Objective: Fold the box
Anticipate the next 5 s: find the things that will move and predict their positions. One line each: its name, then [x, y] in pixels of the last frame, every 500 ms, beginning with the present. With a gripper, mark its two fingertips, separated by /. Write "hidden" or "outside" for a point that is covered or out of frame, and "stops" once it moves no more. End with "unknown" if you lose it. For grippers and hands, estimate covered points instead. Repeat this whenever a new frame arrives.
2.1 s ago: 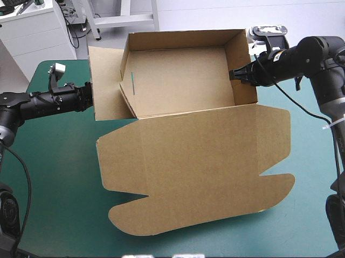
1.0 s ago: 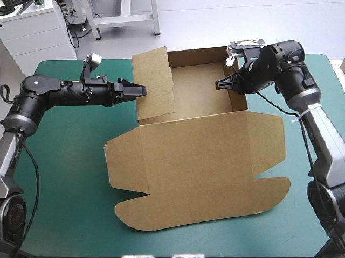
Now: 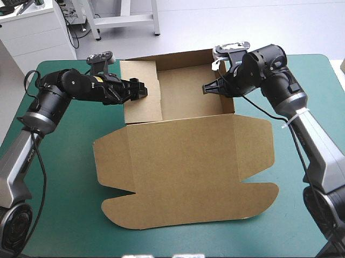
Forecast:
brown cardboard box: [184, 145] [188, 145] [191, 150] [193, 159] [194, 167] [194, 170] stops
left gripper: [146, 90]/[147, 95] [138, 95]/[137, 99] [136, 102]/[134, 106] [136, 110]/[134, 113] [137, 118]/[134, 120] [144, 118]/[140, 121] [147, 119]/[144, 121] [152, 114]/[148, 116] [156, 109]/[153, 111] [160, 105]/[157, 106] [140, 84]/[137, 87]
right gripper: [220, 92]/[226, 94] [224, 92]/[230, 94] [225, 96]/[230, 97] [223, 103]/[229, 103] [222, 110]/[227, 109] [227, 118]/[232, 117] [230, 121]/[234, 121] [226, 119]/[236, 118] [222, 117]/[239, 115] [218, 114]/[242, 112] [225, 107]/[251, 104]

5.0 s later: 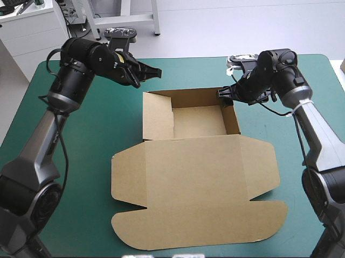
brown cardboard box: [195, 172] [195, 172] [195, 172] [197, 173] [198, 173] [204, 168] [213, 159] [235, 145] [275, 135] [299, 134] [300, 135]
left gripper: [140, 83]/[137, 87] [119, 123]/[117, 126] [97, 165]/[96, 171] [83, 183]/[83, 202] [77, 188]/[77, 213] [75, 191]/[77, 218] [73, 194]/[76, 223] [73, 195]/[75, 227] [72, 194]/[75, 226] stops
right gripper: [225, 106]/[251, 104] [224, 113]/[248, 110] [221, 119]/[245, 117] [227, 118]/[238, 117] [230, 118]/[235, 117] [232, 111]/[237, 110] [236, 100]/[241, 98] [260, 90]/[265, 89] [314, 89]/[316, 89] [336, 91]/[336, 95] [317, 88]/[317, 100]

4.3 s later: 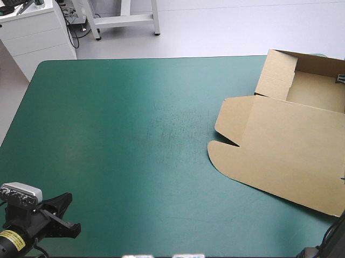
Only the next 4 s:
left gripper: [71, 193]/[75, 226] [71, 193]/[75, 226] [71, 192]/[75, 226] [72, 193]/[75, 228] [73, 195]/[77, 233] [73, 204]/[77, 248] [69, 212]/[74, 257] stops
right gripper: [344, 92]/[344, 92] [326, 89]/[326, 98] [306, 87]/[306, 103] [287, 105]/[287, 131] [269, 161]/[266, 201] [274, 185]/[270, 232] [276, 196]/[272, 247] [275, 201]/[271, 250] [278, 202]/[272, 251]

